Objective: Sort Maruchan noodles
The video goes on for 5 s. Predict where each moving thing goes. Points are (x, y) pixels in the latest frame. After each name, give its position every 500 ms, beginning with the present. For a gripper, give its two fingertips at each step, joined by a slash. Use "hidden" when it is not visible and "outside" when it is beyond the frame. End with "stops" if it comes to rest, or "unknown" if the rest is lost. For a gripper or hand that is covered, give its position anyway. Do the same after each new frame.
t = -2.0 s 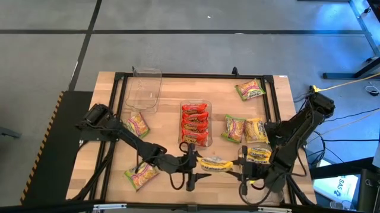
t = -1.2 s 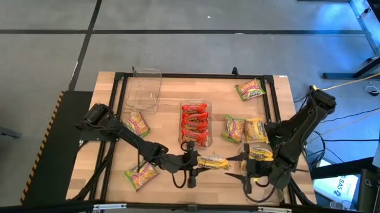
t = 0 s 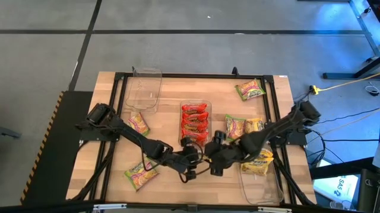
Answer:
yellow Maruchan noodle packet: hidden hidden (223, 162) (247, 169) (258, 173) stops
robot's left gripper: (203, 154)/(204, 160) (203, 154)/(204, 161) (197, 162)/(197, 172) (195, 164)/(195, 174) (196, 162)/(196, 172) (196, 160)/(197, 170) (196, 161)/(197, 170) (196, 161)/(197, 170) (197, 160)/(198, 169) (183, 146)/(187, 155) (183, 147)/(186, 155)
robot's right gripper: (205, 160)/(207, 147) (206, 158)/(207, 151) (219, 164)/(219, 159) (251, 173)/(251, 169) (257, 181)/(257, 177) (254, 178)/(254, 173) (254, 177)/(255, 169) (259, 177)/(259, 167) (235, 177)/(236, 167) (224, 168)/(225, 158) (233, 135)/(236, 129)

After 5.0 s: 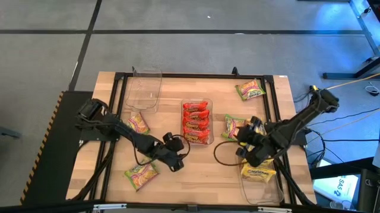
robot's left gripper: (183, 147)/(186, 155) (184, 147)/(186, 155) (187, 127)/(189, 134) (183, 102)/(186, 109) (177, 91)/(181, 98) (176, 88)/(180, 94) (179, 89)/(181, 94) (180, 88)/(183, 94) (176, 94)/(179, 99) (176, 113)/(179, 120) (183, 142)/(183, 149)
robot's right gripper: (233, 135)/(236, 129) (226, 134)/(228, 130) (227, 130)/(229, 126) (224, 114)/(226, 110) (219, 102)/(221, 99) (216, 104)/(219, 99) (208, 98)/(212, 92) (202, 95)/(206, 90) (215, 107)/(217, 100) (243, 125)/(247, 119) (253, 134)/(253, 133)

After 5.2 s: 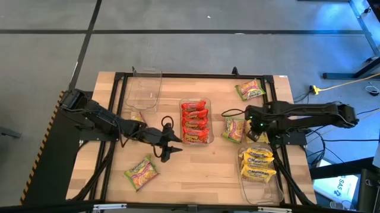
yellow Maruchan noodle packet: (256, 131) (247, 129) (242, 128) (242, 129) (235, 135) (228, 144) (224, 154) (217, 162) (210, 166) (210, 168) (203, 175)
green and pink Maruchan noodle packet: (234, 128) (227, 127) (223, 126) (223, 127) (219, 130) (218, 132) stops
robot's left gripper: (183, 142)/(183, 150) (183, 142)/(183, 150) (183, 142)/(183, 150) (183, 142)/(183, 150) (183, 142)/(183, 150) (183, 142)/(183, 150) (181, 149)/(181, 156) (177, 162)/(176, 169) (193, 169)/(194, 178) (201, 159)/(203, 166) (193, 186)/(193, 193)
robot's right gripper: (252, 134)/(253, 134) (245, 134)/(245, 133) (231, 124)/(232, 124) (242, 128)/(243, 128) (233, 134)/(233, 134) (229, 145)/(229, 145) (227, 148)/(227, 148) (211, 168)/(210, 167) (216, 181)/(216, 181) (218, 174)/(218, 169) (208, 175)/(208, 166)

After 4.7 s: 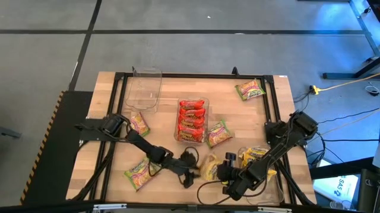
yellow Maruchan noodle packet: (210, 168) (201, 177) (201, 177) (202, 176) (202, 176) (202, 174) (203, 171) (205, 168) (213, 172) (246, 177) (257, 180)
robot's left gripper: (199, 170)/(200, 178) (190, 187)/(190, 195) (190, 178)/(191, 186) (191, 174)/(192, 182) (191, 173)/(193, 181) (191, 173)/(193, 181) (190, 177)/(191, 186) (188, 180)/(188, 189) (188, 180)/(188, 189) (189, 179)/(189, 188) (190, 177)/(190, 186)
robot's right gripper: (216, 174)/(217, 166) (205, 178)/(205, 169) (210, 177)/(213, 167) (207, 175)/(211, 167) (203, 178)/(206, 171) (197, 176)/(200, 170) (198, 175)/(199, 171) (204, 171)/(204, 167) (214, 174)/(213, 170) (248, 183)/(247, 179) (258, 184)/(258, 179)

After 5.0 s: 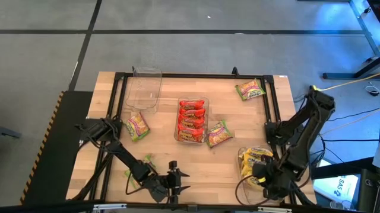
green and pink Maruchan noodle packet: (141, 173) (141, 173) (141, 173) (141, 173) (141, 173) (150, 174) (156, 175) (156, 175) (158, 175) (160, 176) (160, 177)
robot's left gripper: (190, 177)/(190, 186) (190, 179)/(190, 188) (190, 179)/(190, 188) (162, 173)/(165, 180) (148, 171)/(152, 178) (156, 175)/(160, 182) (173, 178)/(174, 187) (151, 193)/(154, 200) (151, 182)/(154, 189) (154, 178)/(157, 186) (145, 166)/(151, 174)
robot's right gripper: (258, 184)/(258, 179) (257, 185)/(258, 176) (251, 190)/(252, 180) (229, 171)/(230, 160) (219, 180)/(219, 168) (212, 177)/(212, 166) (211, 179)/(210, 168) (199, 182)/(199, 171) (188, 182)/(188, 171) (188, 183)/(187, 172) (187, 185)/(186, 175)

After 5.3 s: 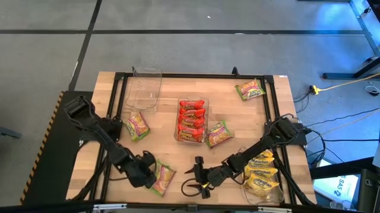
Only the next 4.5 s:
green and pink Maruchan noodle packet: (160, 178) (165, 181) (168, 182) (170, 182) (170, 183) (171, 184) (165, 171) (155, 144) (146, 117) (143, 85)
robot's left gripper: (151, 171)/(156, 178) (157, 177)/(161, 182) (162, 177)/(166, 182) (168, 177)/(172, 180) (170, 178)/(171, 181) (173, 183)/(173, 186) (167, 170)/(167, 174) (163, 144)/(163, 146) (159, 108)/(159, 110) (147, 72)/(147, 74)
robot's right gripper: (187, 185)/(185, 174) (183, 182)/(181, 171) (179, 179)/(177, 170) (179, 177)/(178, 167) (180, 179)/(179, 169) (201, 185)/(199, 175) (204, 179)/(202, 170) (204, 169)/(202, 160) stops

